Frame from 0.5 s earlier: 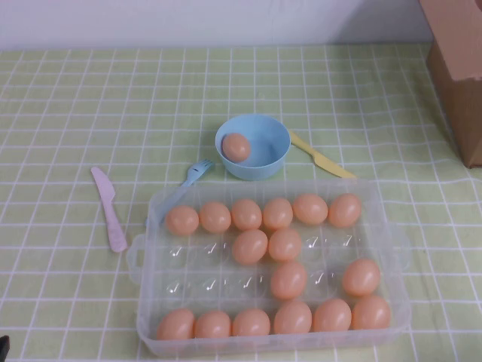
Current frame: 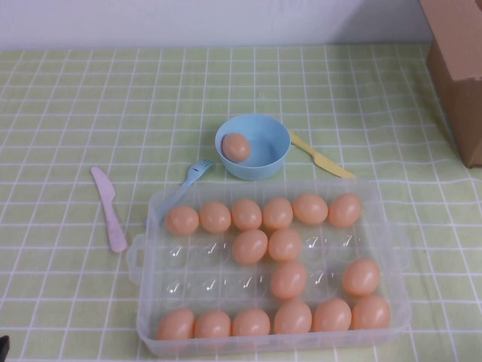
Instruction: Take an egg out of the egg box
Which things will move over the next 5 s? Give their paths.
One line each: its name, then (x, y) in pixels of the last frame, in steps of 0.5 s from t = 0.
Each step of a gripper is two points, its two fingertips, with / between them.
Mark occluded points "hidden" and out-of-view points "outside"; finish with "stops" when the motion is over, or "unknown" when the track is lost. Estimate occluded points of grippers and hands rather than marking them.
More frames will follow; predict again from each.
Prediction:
brown egg: (361, 278) (361, 278) (361, 278) (361, 278) (361, 278) (361, 278) (361, 278) (361, 278) (361, 278) (352, 254) (335, 214)
robot's right gripper: outside outside outside outside (480, 232)/(480, 232) (396, 240)/(396, 240) (335, 266)/(370, 247) (343, 273)/(379, 254) (344, 280)/(372, 253) (344, 290)/(369, 266) (344, 288)/(367, 266)

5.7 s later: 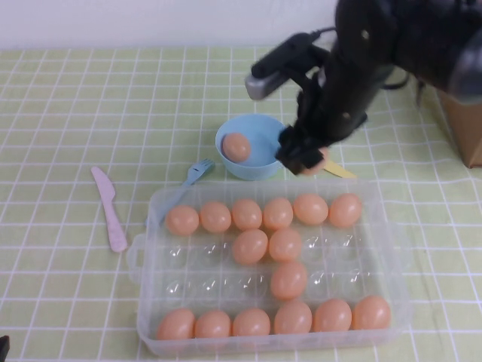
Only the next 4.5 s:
brown egg: (312, 159) (276, 146) (269, 158) stops
robot's right gripper: (295, 166)/(320, 145) (262, 151)/(284, 136) (258, 149)/(284, 132) (279, 92)/(280, 92) (339, 88)/(339, 88) (437, 171)/(437, 171) outside outside outside outside

